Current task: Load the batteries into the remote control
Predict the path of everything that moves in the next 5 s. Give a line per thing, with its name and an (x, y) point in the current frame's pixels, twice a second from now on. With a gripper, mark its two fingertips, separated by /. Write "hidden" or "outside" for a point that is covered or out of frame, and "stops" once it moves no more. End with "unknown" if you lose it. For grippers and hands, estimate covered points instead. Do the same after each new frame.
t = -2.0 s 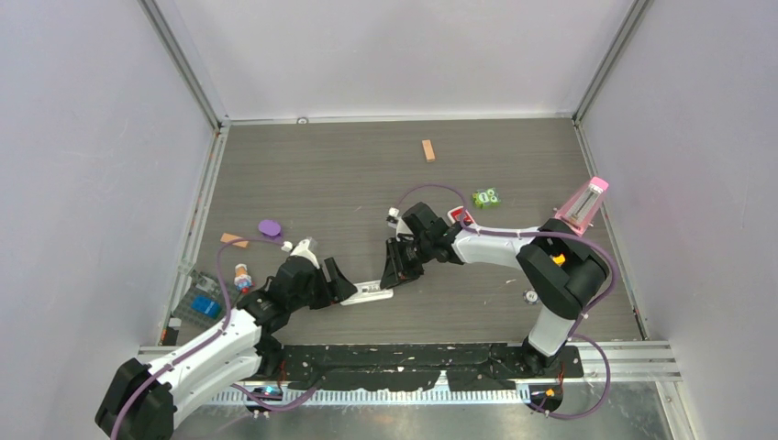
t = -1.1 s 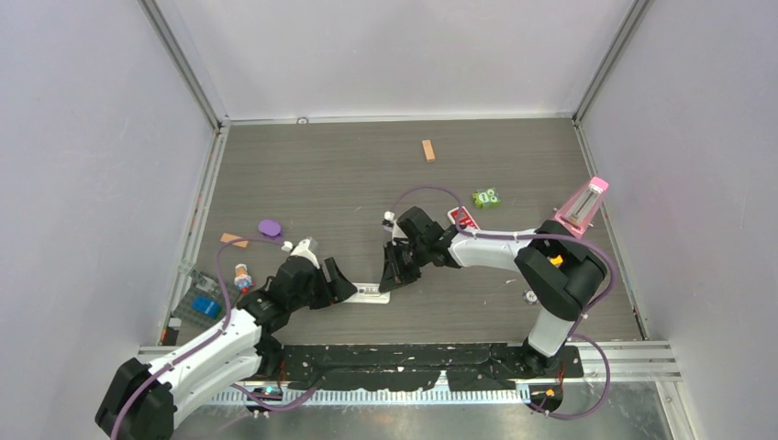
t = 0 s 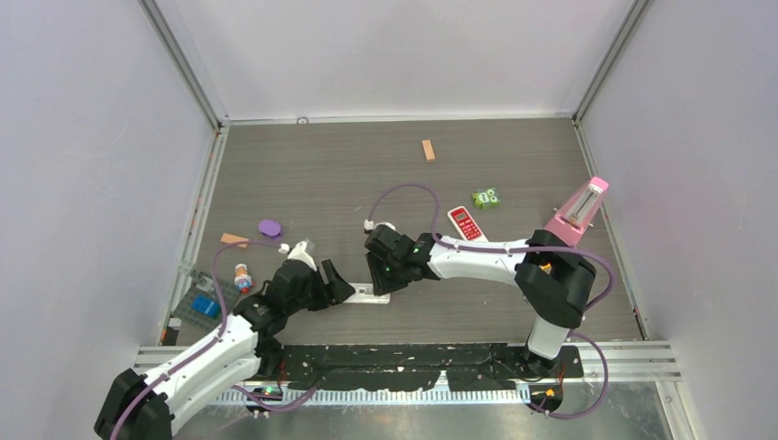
white remote control: (363, 293) (366, 304) (366, 305) (366, 305) (366, 305) (365, 302) (365, 299) (368, 279) (368, 249) (368, 241) (368, 235)
robot's left gripper: (334, 294)/(353, 288) (324, 297)/(344, 290) (321, 297)/(342, 291) (314, 294)/(337, 287) (281, 269)/(308, 264) (271, 268)/(298, 267) (272, 269)/(299, 268) (285, 269)/(312, 269) (350, 275)/(371, 272) (368, 255)/(378, 251) (379, 253)/(383, 249)
robot's right gripper: (377, 291)/(385, 289) (385, 287)/(393, 284) (374, 290)/(377, 288) (370, 296)/(378, 290) (367, 310)/(379, 278) (372, 320)/(374, 286) (367, 310)/(369, 290) (379, 267)/(393, 259) (363, 249)/(371, 255) (364, 233)/(365, 243) (365, 232)/(366, 242)

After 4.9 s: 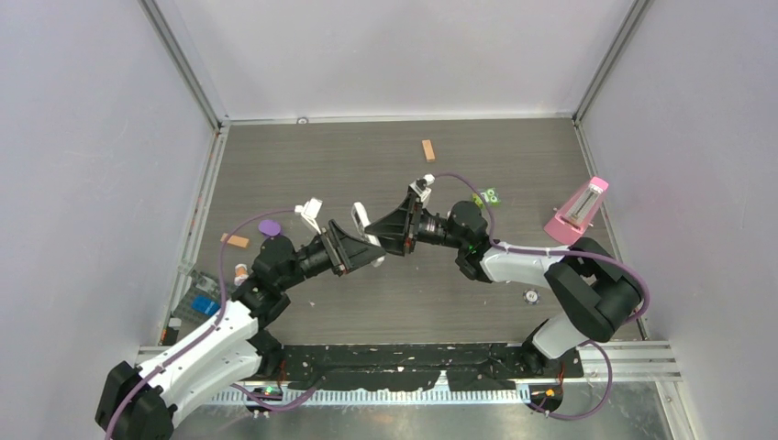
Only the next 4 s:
white remote control: (368, 235) (368, 241) (386, 245) (429, 245) (437, 249) stops
robot's left gripper: (378, 252)/(383, 248) (377, 258)/(382, 254) (385, 274)/(395, 268) (435, 263)/(449, 255) (439, 269)/(455, 259) (437, 269)/(456, 258) (425, 272)/(453, 258) (374, 267)/(411, 259) (294, 257)/(326, 258)
robot's right gripper: (365, 231)/(365, 242) (368, 234)/(377, 243) (397, 233)/(420, 239) (461, 225)/(488, 233) (481, 239)/(509, 247) (481, 240)/(509, 248) (483, 241)/(513, 249) (523, 232)/(557, 240) (591, 230)/(626, 240)

